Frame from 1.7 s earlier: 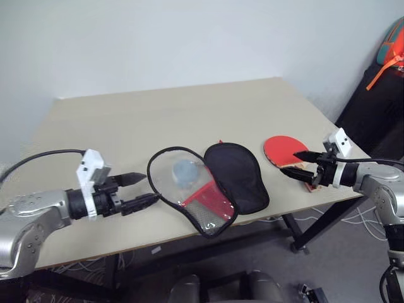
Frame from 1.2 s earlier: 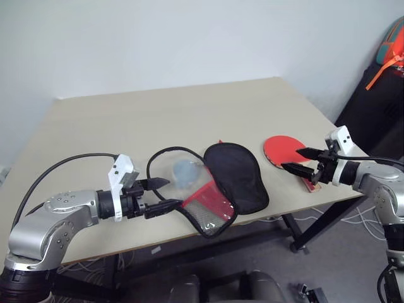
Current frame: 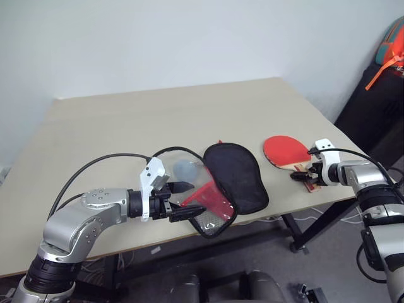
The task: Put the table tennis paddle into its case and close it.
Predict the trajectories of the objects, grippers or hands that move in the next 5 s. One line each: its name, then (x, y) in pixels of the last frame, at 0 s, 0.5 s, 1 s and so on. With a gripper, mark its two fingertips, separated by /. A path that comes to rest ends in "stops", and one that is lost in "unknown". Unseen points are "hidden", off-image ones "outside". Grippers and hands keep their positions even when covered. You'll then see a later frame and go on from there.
red table tennis paddle: (290, 157) (273, 149) (257, 141) (235, 139) (233, 149) (230, 159) (230, 166) (236, 165) stops
red and black paddle case with clear cover: (208, 186) (208, 186) (208, 186) (208, 186) (207, 186) (207, 186) (209, 185) (214, 184) (214, 183) (213, 183) (220, 178)
left gripper: (194, 186)/(206, 209) (190, 185)/(202, 207) (186, 183)/(197, 205) (181, 183)/(193, 205) (180, 183)/(191, 205) (179, 183)/(190, 205) (178, 183)/(189, 204) (178, 182)/(189, 203) (173, 182)/(183, 202) (164, 197)/(171, 206) (188, 190)/(191, 196)
right gripper: (290, 175)/(306, 168) (275, 167)/(287, 161) (260, 159)/(269, 153) (239, 157)/(246, 152) (238, 167)/(245, 162) (237, 177)/(244, 172) (238, 185)/(245, 180) (240, 184)/(249, 178) (232, 169)/(251, 162) (234, 133)/(256, 128) (240, 121)/(261, 121)

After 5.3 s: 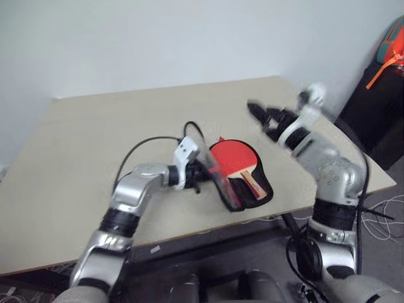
red table tennis paddle: (236, 163) (236, 164) (237, 164) (238, 164) (239, 164) (244, 165) (243, 165) stops
red and black paddle case with clear cover: (230, 170) (240, 171) (241, 172) (241, 172) stops
light blue plush zipper charm: (186, 170) (182, 169) (185, 169) (186, 168) (189, 166) (196, 165) (194, 165) (194, 165) (193, 166) stops
left gripper: (215, 169)/(218, 175) (237, 169)/(242, 172) (231, 177)/(234, 179) (229, 180)/(233, 182) (240, 179)/(243, 182) (247, 176)/(251, 179) (237, 181)/(240, 184) (237, 181)/(240, 183) (237, 179)/(240, 181) (237, 176)/(240, 179) (239, 176)/(242, 179)
right gripper: (247, 104)/(268, 110) (261, 95)/(282, 104) (255, 104)/(276, 110) (253, 107)/(274, 113) (253, 113)/(274, 118) (254, 114)/(275, 119) (258, 113)/(278, 119) (258, 112)/(278, 119) (254, 114)/(275, 120) (250, 115)/(272, 120) (247, 116)/(269, 121)

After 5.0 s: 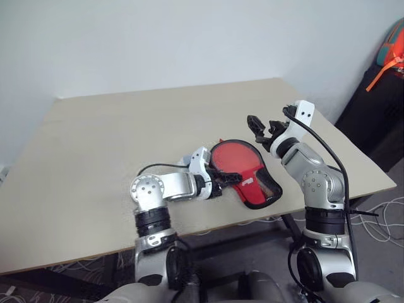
red table tennis paddle: (240, 165) (240, 165) (241, 165) (244, 166) (253, 167) (255, 168) (256, 169) (256, 169) (256, 169) (257, 180) (261, 196)
red and black paddle case with clear cover: (244, 173) (244, 173) (245, 174) (248, 174) (258, 175) (259, 176) (260, 176) (260, 176) (260, 177) (261, 188) (263, 206)
light blue plush zipper charm: (191, 166) (190, 167) (191, 167) (194, 167) (205, 166) (209, 166) (213, 167) (212, 166) (212, 166) (212, 168) (213, 172)
left gripper: (239, 176)/(242, 179) (233, 177)/(237, 180) (235, 177)/(238, 181) (241, 174)/(244, 177) (251, 176)/(254, 179) (258, 179)/(261, 182) (266, 182)/(270, 184) (262, 184)/(266, 188) (258, 186)/(262, 192) (254, 202)/(258, 207) (253, 225)/(258, 229)
right gripper: (247, 116)/(269, 121) (251, 117)/(272, 122) (251, 124)/(273, 125) (259, 157)/(278, 147) (264, 180)/(282, 167) (265, 179)/(282, 165) (266, 177)/(283, 165) (272, 163)/(291, 154) (278, 149)/(299, 142) (277, 147)/(299, 140) (275, 148)/(296, 141)

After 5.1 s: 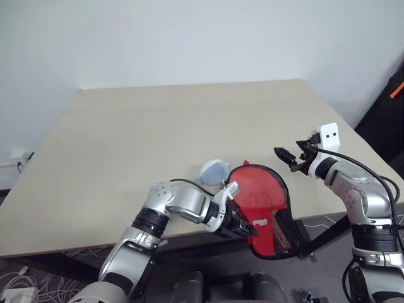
red table tennis paddle: (262, 199) (261, 199) (260, 200) (259, 200) (259, 200) (259, 199) (258, 198) (254, 196) stops
red and black paddle case with clear cover: (264, 210) (263, 209) (262, 210) (261, 211) (260, 211) (260, 211) (258, 209) (253, 206) stops
light blue plush zipper charm: (213, 173) (213, 172) (212, 172) (212, 173) (212, 173) (214, 171) (219, 167) (219, 159) (219, 144) (232, 141) (249, 138)
left gripper: (253, 230)/(258, 234) (260, 223)/(264, 227) (238, 196)/(242, 199) (208, 151)/(212, 154) (205, 156)/(217, 166) (209, 164)/(221, 175) (218, 162)/(224, 169) (217, 153)/(223, 159) (218, 139)/(224, 144) (231, 137)/(238, 143) (248, 136)/(254, 143)
right gripper: (274, 148)/(295, 141) (272, 150)/(294, 143) (262, 159)/(279, 151) (247, 173)/(254, 169) (247, 181)/(253, 178) (246, 183)/(252, 181) (245, 185)/(252, 182) (244, 185)/(250, 183) (244, 185)/(250, 183) (244, 186)/(250, 184) (244, 191)/(251, 188)

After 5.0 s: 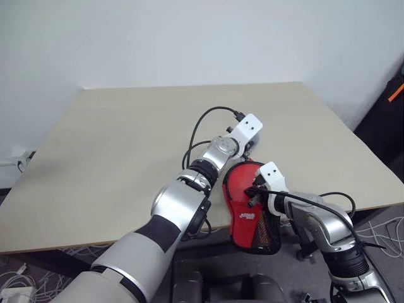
light blue plush zipper charm: (249, 138) (263, 146) (268, 155) (258, 145) (259, 145) (257, 145) (257, 145) (256, 145) (264, 149) (281, 157) (293, 162)
left gripper: (248, 136)/(254, 143) (263, 146)/(268, 152) (277, 145)/(287, 162) (254, 123)/(262, 141) (239, 164)/(244, 183) (251, 182)/(259, 201) (252, 181)/(259, 199) (252, 180)/(259, 197) (253, 179)/(261, 195) (255, 177)/(263, 193) (257, 176)/(264, 192)
right gripper: (244, 191)/(251, 188) (244, 191)/(251, 188) (239, 191)/(245, 189) (241, 186)/(249, 182) (252, 158)/(265, 149) (251, 142)/(266, 130) (251, 145)/(264, 134) (251, 147)/(262, 138) (261, 152)/(270, 144) (278, 160)/(287, 152) (287, 164)/(296, 157)

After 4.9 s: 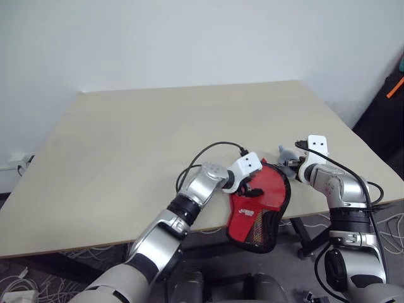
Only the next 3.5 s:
light blue plush zipper charm: (290, 161) (302, 165) (321, 182) (310, 214) (304, 247) (300, 256) (293, 258) (292, 263)
right gripper: (285, 163)/(294, 157) (295, 167)/(305, 161) (316, 188)/(324, 180) (308, 220)/(318, 210) (303, 256)/(312, 244) (300, 263)/(312, 249) (292, 239)/(306, 221) (288, 208)/(302, 193)

